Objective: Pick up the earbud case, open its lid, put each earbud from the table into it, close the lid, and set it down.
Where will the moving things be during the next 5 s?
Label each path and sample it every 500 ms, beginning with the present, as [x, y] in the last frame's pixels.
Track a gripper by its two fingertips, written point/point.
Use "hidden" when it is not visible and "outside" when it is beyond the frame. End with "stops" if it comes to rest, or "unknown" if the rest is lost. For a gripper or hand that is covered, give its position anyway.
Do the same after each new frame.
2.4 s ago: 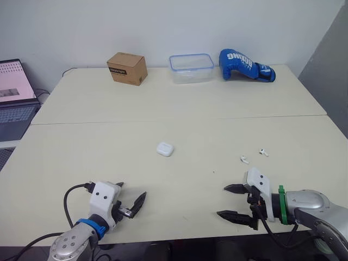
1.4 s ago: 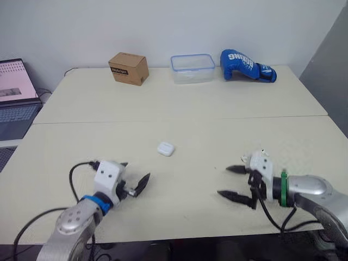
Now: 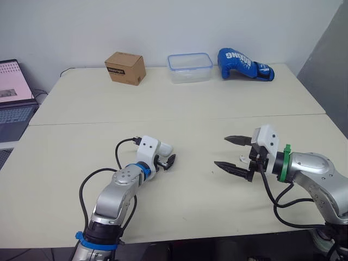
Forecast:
white earbud case: [165, 149] [164, 148] [163, 148] [174, 127] [190, 132] [198, 135] [201, 138] [201, 140] [200, 142] [203, 149] [199, 155]
left gripper: [156, 145]/[176, 154] [158, 145]/[171, 152] [157, 144]/[170, 152] [170, 119]/[180, 136] [189, 121]/[194, 142] [197, 124]/[200, 148] [199, 127]/[201, 152] [196, 128]/[199, 156] [193, 130]/[198, 160] [179, 136]/[186, 160] [181, 144]/[184, 162]
right gripper: [224, 138]/[214, 162] [222, 141]/[213, 165] [222, 138]/[213, 162] [214, 139]/[208, 154] [205, 139]/[198, 148] [201, 139]/[194, 146] [199, 140]/[192, 146] [200, 141]/[193, 147] [200, 142]/[193, 149] [204, 147]/[200, 157] [202, 151]/[198, 163]

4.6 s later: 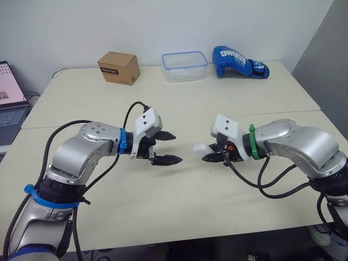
white earbud case: [203, 151] [198, 156] [194, 157] [193, 155] [192, 154] [192, 154] [191, 150] [189, 145] [188, 142] [186, 139] [184, 136]
left gripper: [176, 138]/[183, 160] [182, 146]/[185, 162] [189, 147]/[191, 164] [189, 148]/[192, 162] [188, 148]/[193, 160] [188, 148]/[193, 160] [187, 145]/[193, 156] [187, 142]/[192, 152] [186, 140]/[191, 149] [184, 138]/[189, 147] [182, 136]/[187, 144]
right gripper: [206, 148]/[201, 159] [201, 151]/[197, 164] [196, 151]/[194, 164] [195, 150]/[193, 162] [194, 148]/[192, 162] [193, 145]/[193, 162] [194, 140]/[192, 156] [195, 135]/[191, 150] [199, 131]/[194, 145] [208, 127]/[203, 140] [217, 123]/[212, 136]

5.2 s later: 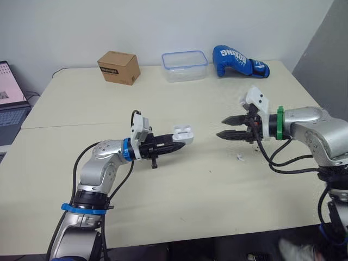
white earbud: [240, 157] [240, 157] [240, 157] [241, 157] [241, 162] [242, 169] [242, 172] [242, 172] hidden hidden hidden
right gripper: [221, 122]/[216, 134] [235, 141]/[229, 152] [240, 150]/[234, 161] [239, 153]/[235, 161] [238, 159]/[236, 165] [238, 167]/[239, 173] [237, 168]/[240, 177] [239, 167]/[242, 180] [241, 166]/[244, 182] [241, 167]/[243, 181] [240, 168]/[242, 179]

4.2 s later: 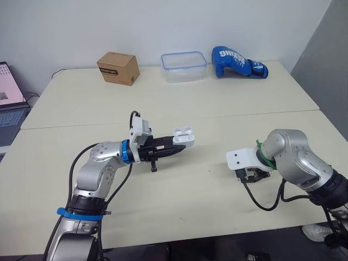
white earbud case: [184, 138] [184, 138] [185, 138] [185, 138] [185, 138] [185, 138] [183, 137] [182, 137] [185, 133] [188, 129] [189, 127]
white earbud: hidden hidden hidden hidden hidden hidden [210, 150] [200, 122] [189, 120] [184, 123] [184, 123]
left gripper: [181, 137]/[186, 146] [182, 137]/[187, 146] [182, 138]/[188, 147] [182, 138]/[188, 147] [182, 138]/[188, 146] [182, 138]/[188, 146] [180, 137]/[186, 145] [180, 136]/[185, 144] [183, 132]/[189, 140] [186, 128]/[191, 136] [187, 126]/[192, 134]
right gripper: [241, 166]/[244, 182] [241, 167]/[242, 180] [240, 169]/[241, 178] [240, 170]/[241, 178] [240, 171]/[242, 178] [241, 172]/[242, 178] [216, 152]/[214, 158] [199, 119]/[195, 124] [190, 117]/[185, 121] [185, 120]/[179, 124] [186, 119]/[178, 124]

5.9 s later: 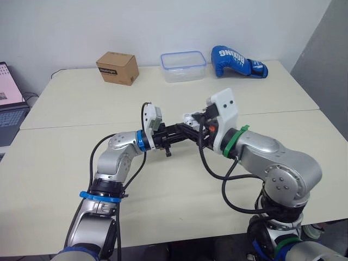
white earbud case: [192, 123] [188, 125] [183, 132] [182, 135] [182, 135] [183, 135] [183, 135] [183, 134] [184, 136] stops
white earbud: [188, 122] [183, 125] [178, 132] [177, 135] [178, 135] [178, 135] [178, 135] [178, 135] [180, 137] stops
white earbud: hidden hidden [258, 150] [258, 150] [258, 150] [258, 150] [258, 154] [257, 161] hidden hidden hidden
left gripper: [189, 123]/[195, 132] [185, 125]/[191, 134] [180, 132]/[186, 141] [179, 135]/[185, 145] [179, 135]/[186, 145] [179, 135]/[186, 145] [180, 135]/[186, 144] [180, 135]/[186, 144] [181, 137]/[188, 146] stops
right gripper: [191, 115]/[176, 125] [216, 115]/[206, 129] [253, 125]/[246, 139] [260, 140]/[253, 151] [258, 143]/[253, 153] [256, 147]/[252, 154] [254, 152]/[253, 159] [253, 159]/[253, 166] [254, 162]/[256, 170] [257, 160]/[259, 175] [256, 160]/[258, 176]

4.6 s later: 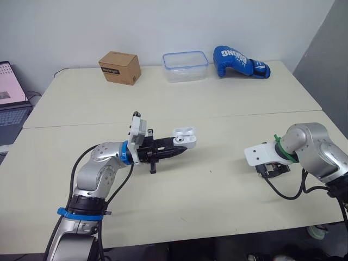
white earbud: hidden hidden hidden hidden hidden hidden hidden [213, 136] [197, 123] [191, 127] [191, 128]
left gripper: [182, 138]/[188, 148] [182, 138]/[188, 148] [182, 138]/[188, 148] [181, 138]/[188, 148] [181, 138]/[187, 147] [181, 137]/[187, 146] [180, 137]/[187, 146] [182, 138]/[188, 146] [184, 135]/[189, 144] stops
right gripper: [257, 159]/[259, 176] [256, 160]/[258, 176] [255, 162]/[257, 174] [252, 161]/[254, 169] [249, 156]/[249, 163] [245, 150]/[244, 156] [230, 145]/[228, 150] [212, 129]/[208, 133] [198, 116]/[194, 120] [192, 120]/[188, 124] [192, 121]/[188, 125]

